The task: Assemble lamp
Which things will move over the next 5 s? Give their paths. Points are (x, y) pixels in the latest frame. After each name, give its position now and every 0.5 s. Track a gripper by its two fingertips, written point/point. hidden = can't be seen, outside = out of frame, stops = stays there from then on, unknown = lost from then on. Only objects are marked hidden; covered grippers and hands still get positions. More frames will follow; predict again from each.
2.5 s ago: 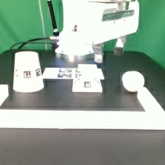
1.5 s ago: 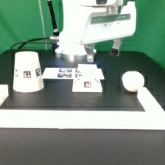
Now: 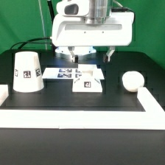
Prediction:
white lamp base: (87, 80) (87, 80) (87, 80) (87, 80) (87, 80) (92, 82) (101, 89) (108, 94) (115, 98) (123, 101) (131, 104)
gripper: (78, 62)/(103, 62) (77, 64)/(102, 64) (74, 67)/(98, 66) (74, 72)/(98, 71) (78, 72)/(96, 72) (81, 74)/(100, 73) (91, 81)/(111, 80) (100, 87)/(121, 86) (101, 87)/(122, 86) (112, 94)/(135, 93) (120, 98)/(144, 97)

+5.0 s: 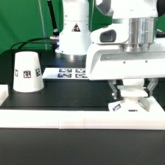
gripper: (120, 98)/(144, 97) (120, 98)/(144, 97) (118, 93)/(148, 91) (116, 78)/(144, 76) (118, 71)/(146, 69) (119, 72)/(146, 70) (123, 75)/(149, 73) (122, 75)/(147, 73) (124, 74)/(148, 73) (121, 75)/(145, 74) (122, 77)/(146, 76)

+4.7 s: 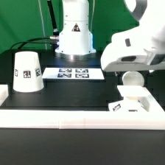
white lamp bulb: (133, 81) (133, 81) (132, 81) (130, 82) (128, 82) (127, 82) (127, 79) (128, 71) (127, 67) (126, 66) (125, 67)
gripper: (121, 75)/(145, 74) (122, 78)/(145, 77) (119, 80)/(143, 79) (119, 81)/(142, 81) (114, 84)/(137, 83) (116, 84)/(134, 84) (116, 83)/(134, 81) (116, 69)/(135, 66) (115, 76)/(135, 73) (115, 70)/(135, 67) (115, 68)/(136, 66)

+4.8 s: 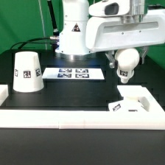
white lamp bulb: (127, 64) (122, 70) (127, 61) (127, 59) (129, 56) (132, 54) (135, 52) (135, 54) (134, 60) (135, 62) (137, 62)
gripper: (116, 67)/(137, 64) (113, 73)/(132, 70) (118, 63)/(137, 61) (117, 64)/(137, 62) (121, 48)/(141, 47) (121, 48)/(142, 47) (125, 50)/(146, 50) (125, 52)/(146, 53) (124, 58)/(145, 58) (125, 60)/(146, 60) (128, 61)/(148, 61)

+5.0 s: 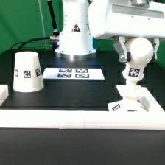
white lamp bulb: (137, 62) (135, 62) (135, 62) (136, 63) (137, 63) (135, 67) (134, 68) (134, 68) (134, 68) (130, 67) (126, 66)
gripper: (128, 61)/(148, 61) (126, 59)/(147, 60) (127, 59)/(148, 60) (127, 57)/(148, 59) (129, 62)/(149, 63) (126, 67)/(147, 67) (125, 66)/(147, 67) (125, 63)/(149, 65) (125, 54)/(150, 56) (118, 56)/(144, 58) (121, 61)/(147, 61)

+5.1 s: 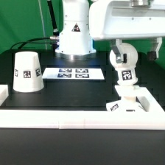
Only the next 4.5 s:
white lamp bulb: (125, 66) (125, 66) (125, 66) (125, 66) (125, 66) (125, 66) (126, 66) (129, 66) stops
gripper: (124, 62)/(149, 60) (123, 61)/(148, 58) (121, 61)/(146, 57) (111, 61)/(137, 58) (110, 63)/(136, 59) (114, 63)/(134, 60) (114, 63)/(135, 60) (116, 62)/(141, 60) (116, 62)/(144, 61) (116, 62)/(143, 63)

